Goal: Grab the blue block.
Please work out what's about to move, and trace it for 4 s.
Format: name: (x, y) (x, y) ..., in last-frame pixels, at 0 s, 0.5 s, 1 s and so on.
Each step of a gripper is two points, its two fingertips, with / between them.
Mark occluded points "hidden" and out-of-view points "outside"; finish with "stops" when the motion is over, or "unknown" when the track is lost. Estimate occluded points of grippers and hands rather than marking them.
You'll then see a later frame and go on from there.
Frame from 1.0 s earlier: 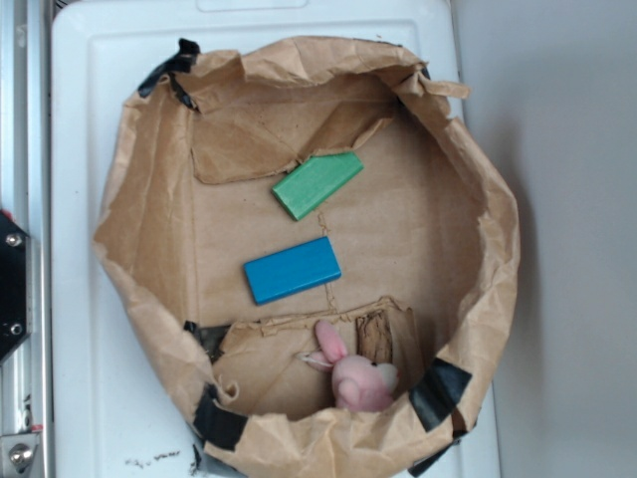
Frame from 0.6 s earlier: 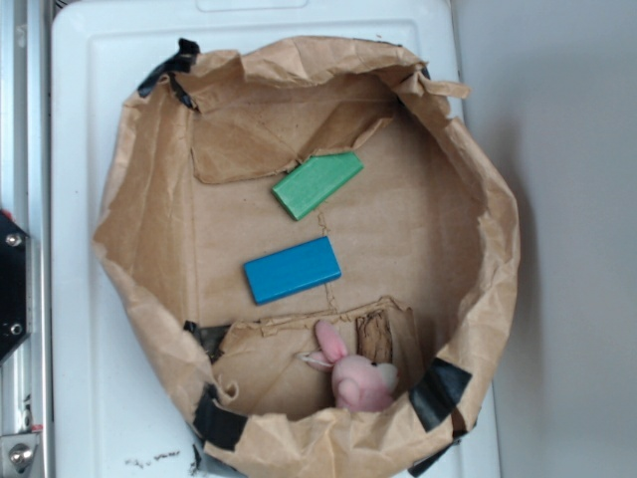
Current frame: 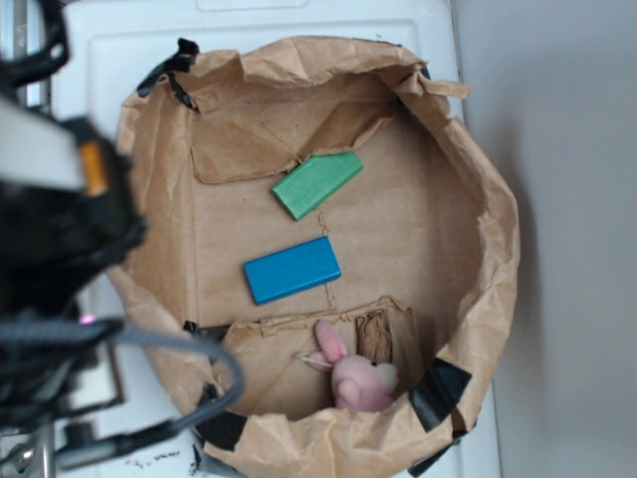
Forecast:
blue block: (293, 270) (293, 270) (293, 270) (293, 270) (293, 270) (293, 270) (293, 270) (293, 272) (313, 246)
black robot gripper: (65, 244)/(95, 363) (109, 230)/(139, 348) (204, 234)/(236, 344) (278, 212)/(308, 313) (293, 207)/(322, 307) (282, 219)/(310, 311) (271, 231)/(297, 315) (282, 248)/(298, 300) (300, 222)/(317, 273)

